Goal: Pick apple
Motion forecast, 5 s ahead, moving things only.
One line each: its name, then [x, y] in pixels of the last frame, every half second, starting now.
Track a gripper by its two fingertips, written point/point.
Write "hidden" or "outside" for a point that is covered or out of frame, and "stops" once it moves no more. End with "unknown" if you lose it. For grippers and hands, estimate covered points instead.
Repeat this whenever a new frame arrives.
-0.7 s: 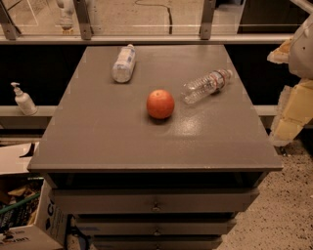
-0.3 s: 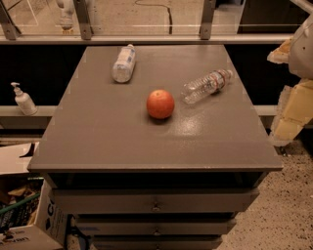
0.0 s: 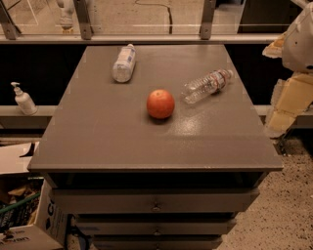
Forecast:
robot gripper: [270, 134]/[263, 53] [249, 133]/[244, 60] [228, 133]/[222, 64] [207, 133]/[197, 66] [186, 132]/[172, 67] [180, 130]/[168, 69] [174, 128]/[163, 71] [169, 125]/[160, 76] [164, 124]/[157, 88] [159, 123]/[155, 96] [158, 118]/[155, 92]

